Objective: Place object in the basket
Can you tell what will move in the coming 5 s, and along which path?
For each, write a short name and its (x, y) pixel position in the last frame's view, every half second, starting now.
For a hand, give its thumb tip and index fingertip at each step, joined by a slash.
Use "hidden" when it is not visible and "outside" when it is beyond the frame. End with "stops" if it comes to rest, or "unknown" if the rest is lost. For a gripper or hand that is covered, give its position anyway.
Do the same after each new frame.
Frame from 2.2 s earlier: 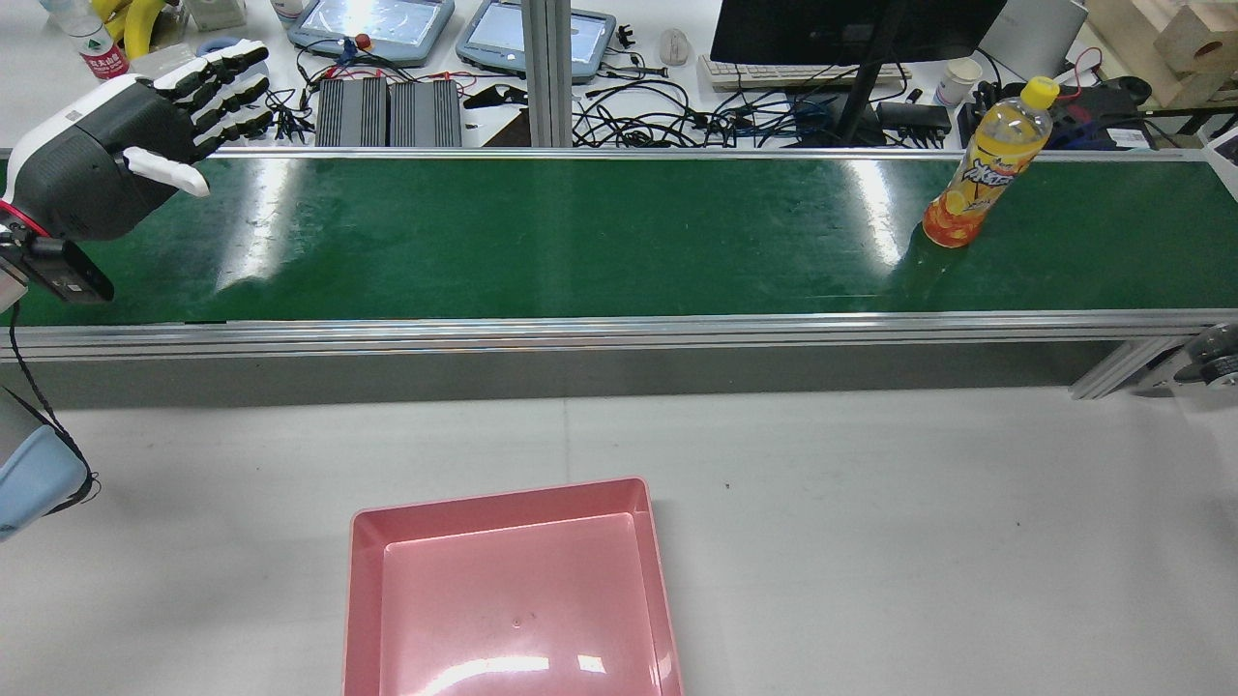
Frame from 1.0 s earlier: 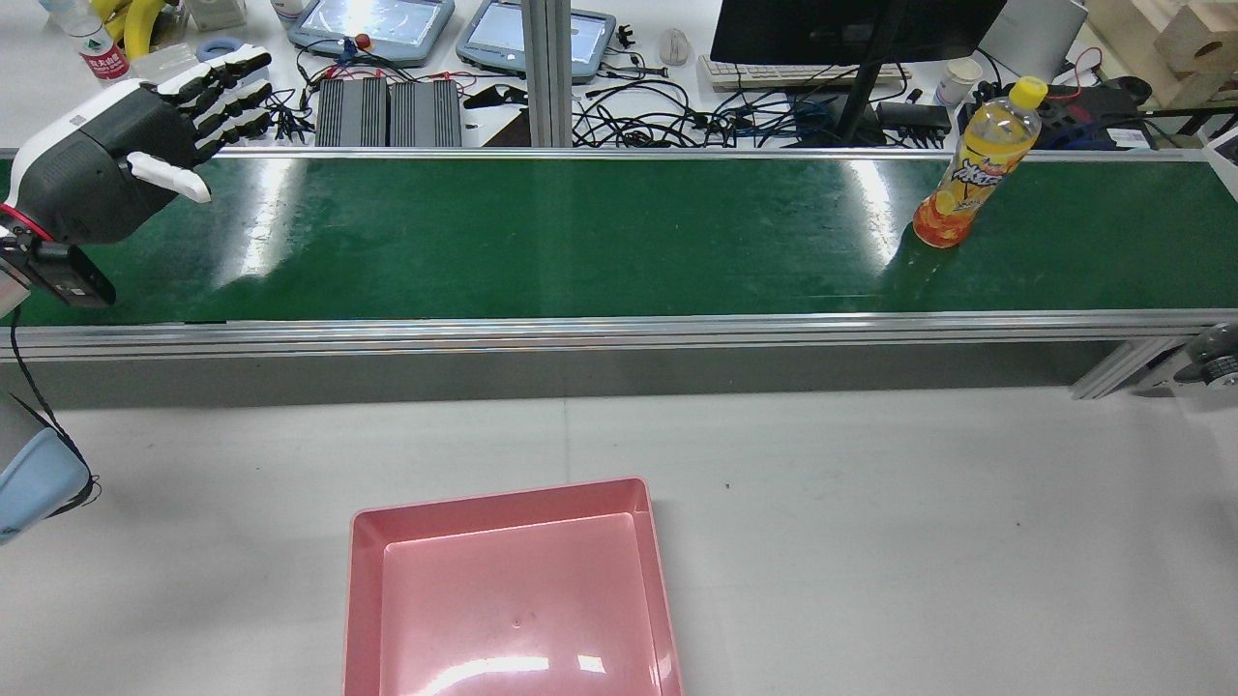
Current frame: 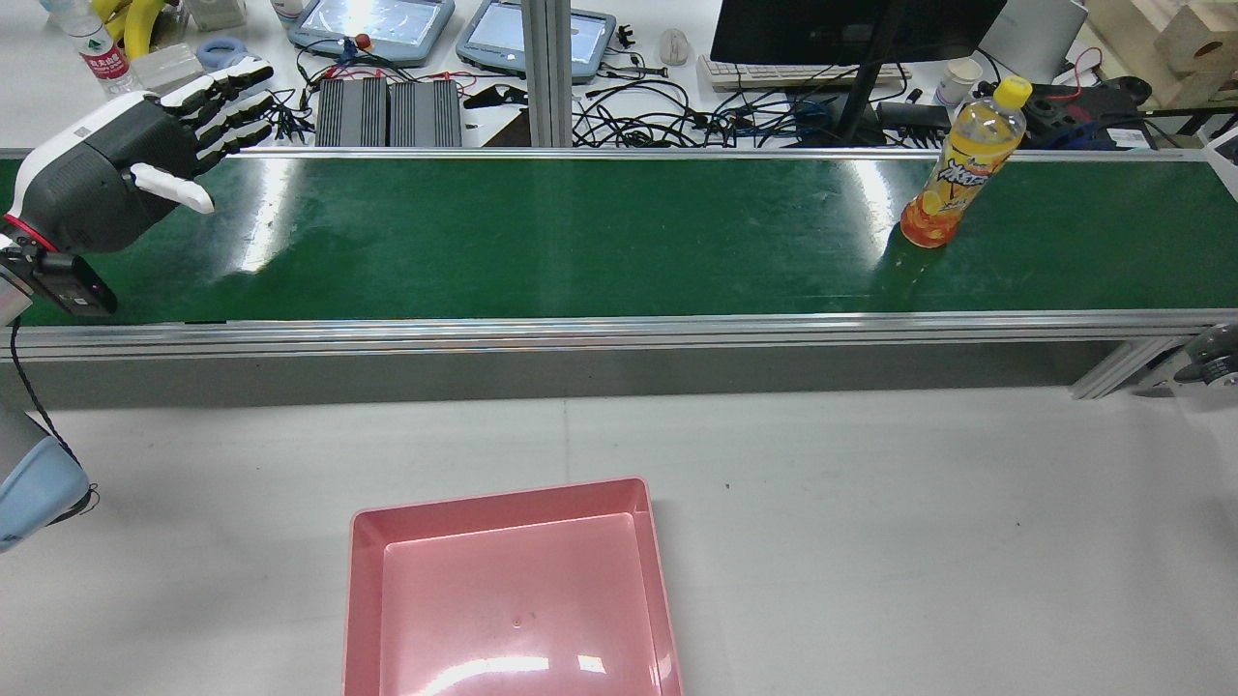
iced tea bottle with yellow cap: (965, 164) (960, 164) (952, 163) (946, 162) (939, 162) (931, 162) (925, 162) (919, 162) (913, 162) (906, 162) (900, 162)

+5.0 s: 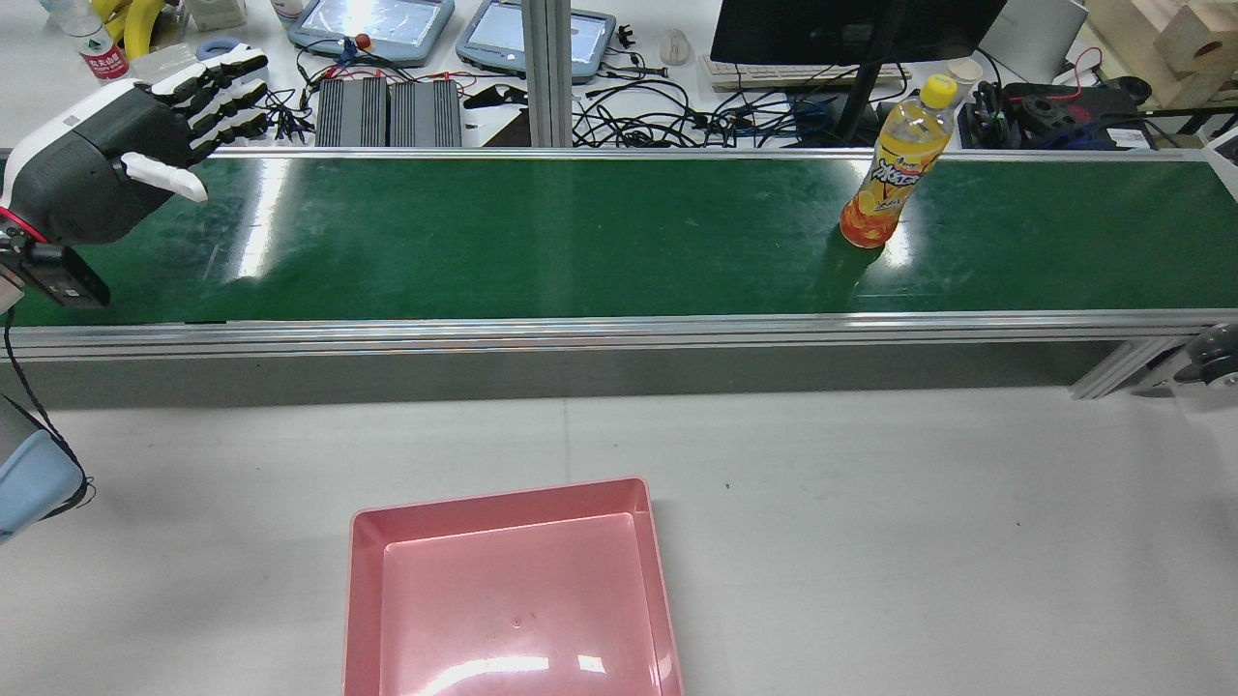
iced tea bottle with yellow cap: (900, 162) (896, 162) (884, 162) (877, 162) (872, 162) (866, 162) (859, 162) (853, 162) (847, 162) (839, 162) (831, 162)

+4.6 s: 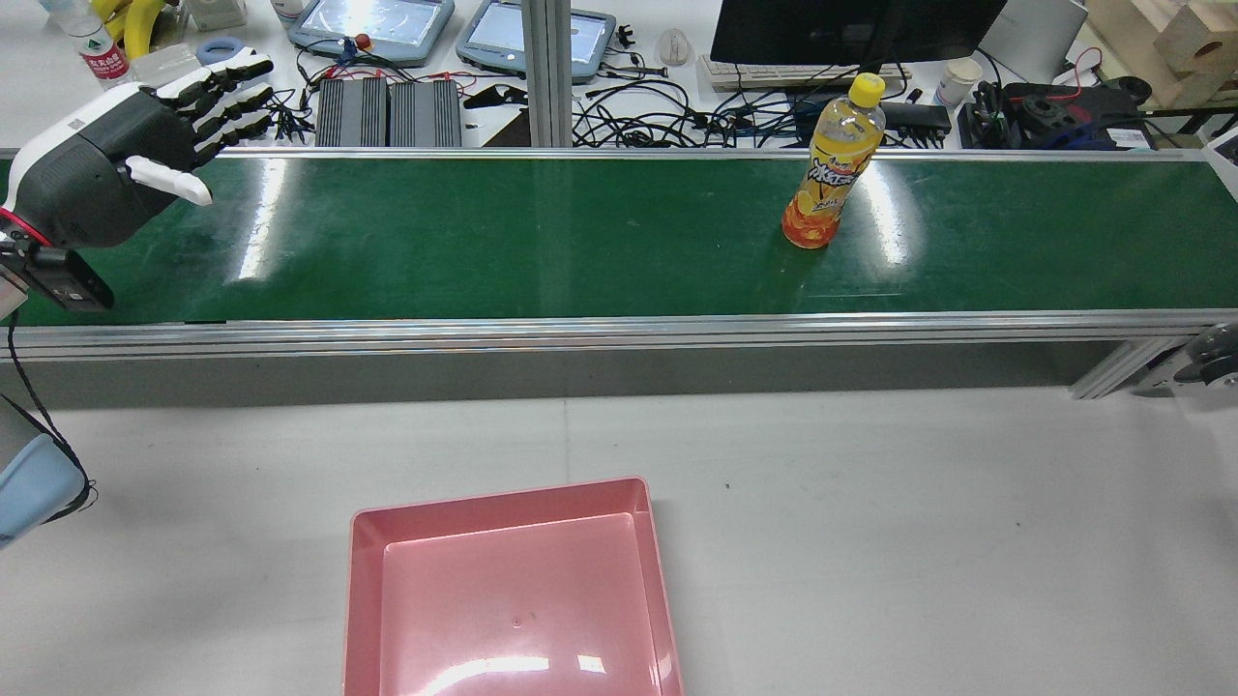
iced tea bottle with yellow cap: (834, 162) (830, 162) (823, 162) (815, 162) (809, 162) (802, 162) (794, 162) (787, 162) (779, 162) (773, 162) (768, 162)

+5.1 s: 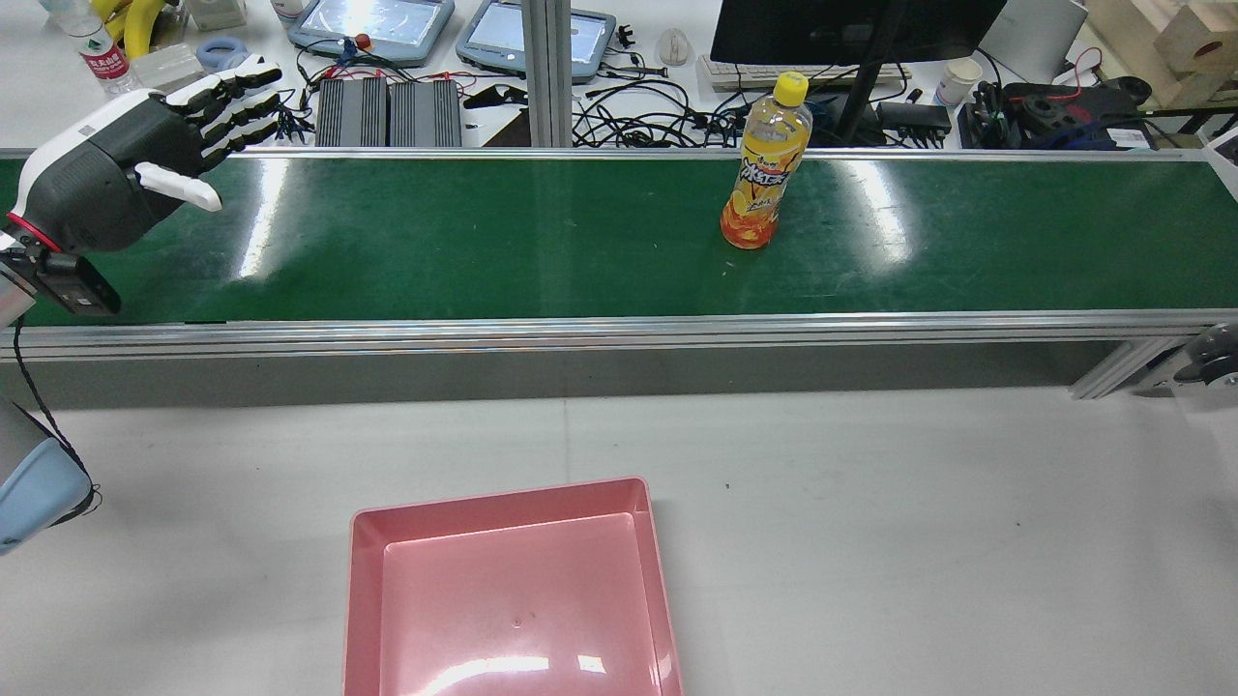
iced tea bottle with yellow cap: (766, 162) (755, 160) (749, 160) (743, 160) (738, 160) (729, 160) (721, 160) (714, 160) (706, 160) (698, 160) (692, 160)
black and white robot hand: (219, 207)/(281, 73) (225, 208)/(287, 73) (224, 202)/(288, 69) (213, 190)/(280, 54) (202, 177)/(272, 40) (203, 182)/(271, 45) (204, 189)/(271, 53) (212, 198)/(277, 64) (225, 211)/(288, 78) (223, 212)/(283, 74) (224, 211)/(279, 67)

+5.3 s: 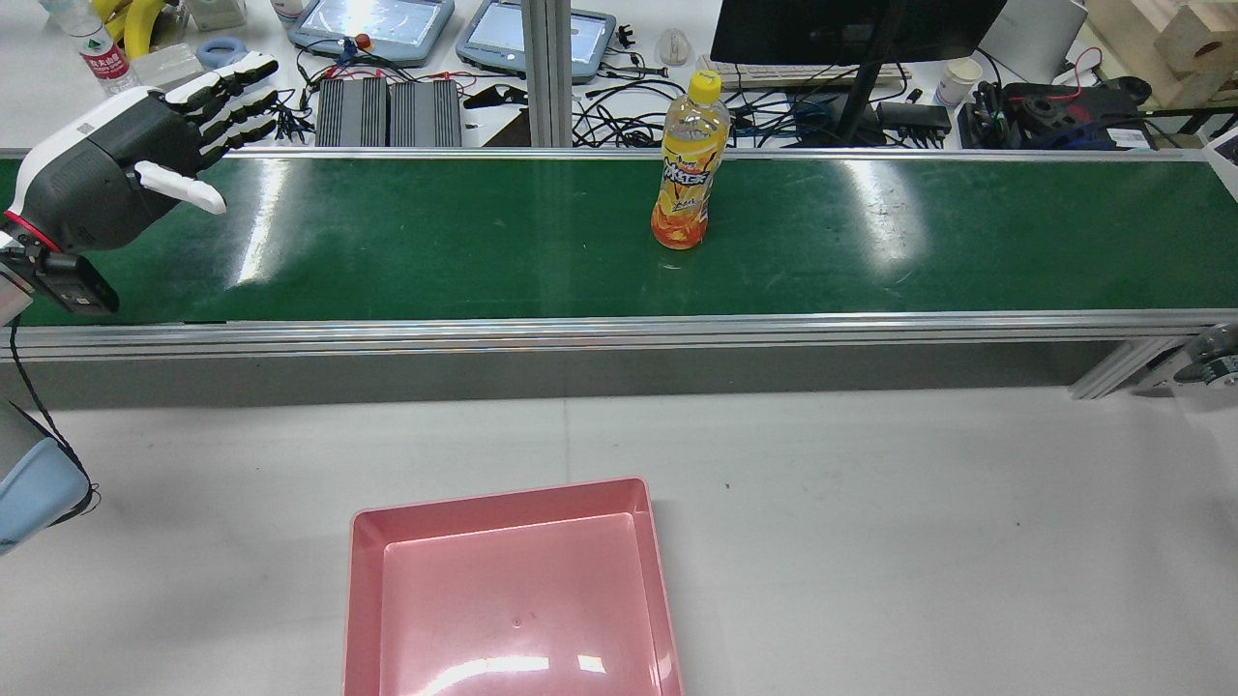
iced tea bottle with yellow cap: (689, 160) (680, 160) (675, 160) (668, 160) (660, 160) (653, 160) (650, 160) (641, 160) (630, 160) (621, 160) (613, 160)

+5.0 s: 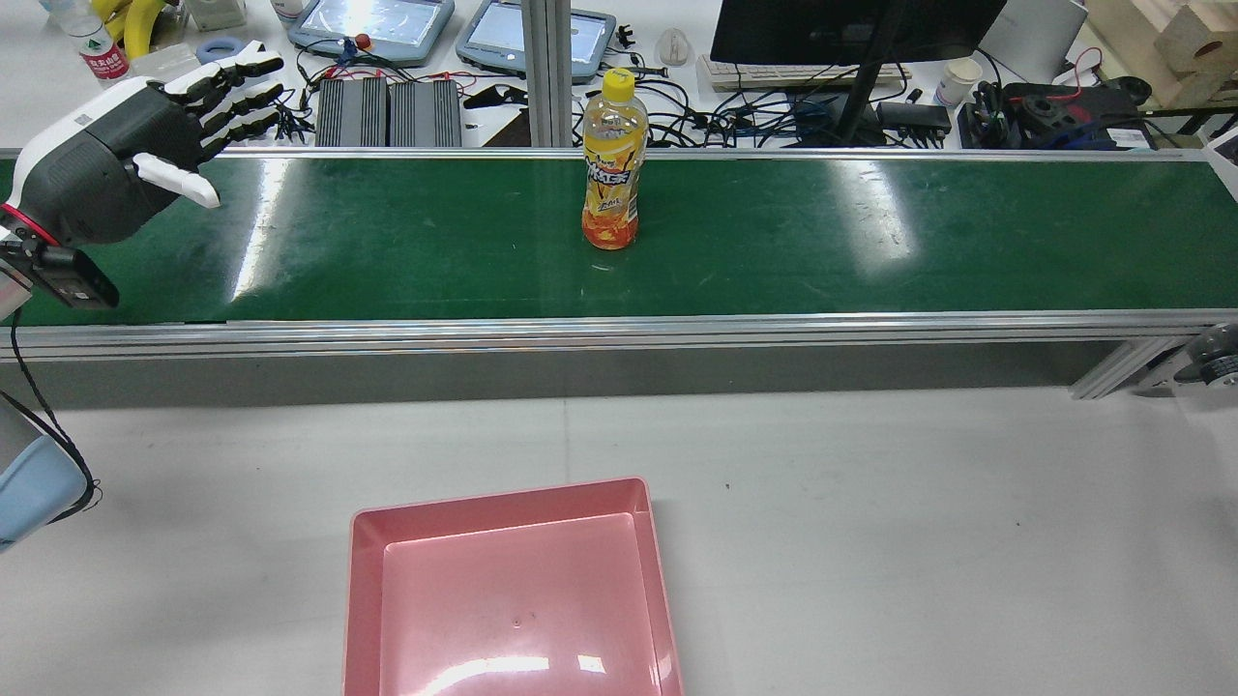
iced tea bottle with yellow cap: (613, 160) (606, 160) (602, 160) (595, 160) (585, 160) (579, 160) (572, 160) (564, 159) (555, 159) (551, 159) (540, 159)
black and white robot hand: (217, 203)/(282, 60) (215, 206)/(281, 64) (216, 207)/(281, 66) (218, 207)/(282, 67) (222, 209)/(284, 71) (224, 214)/(281, 78) (232, 216)/(289, 83) (240, 218)/(298, 87) (240, 219)/(298, 89) (244, 221)/(302, 91) (255, 230)/(313, 101)

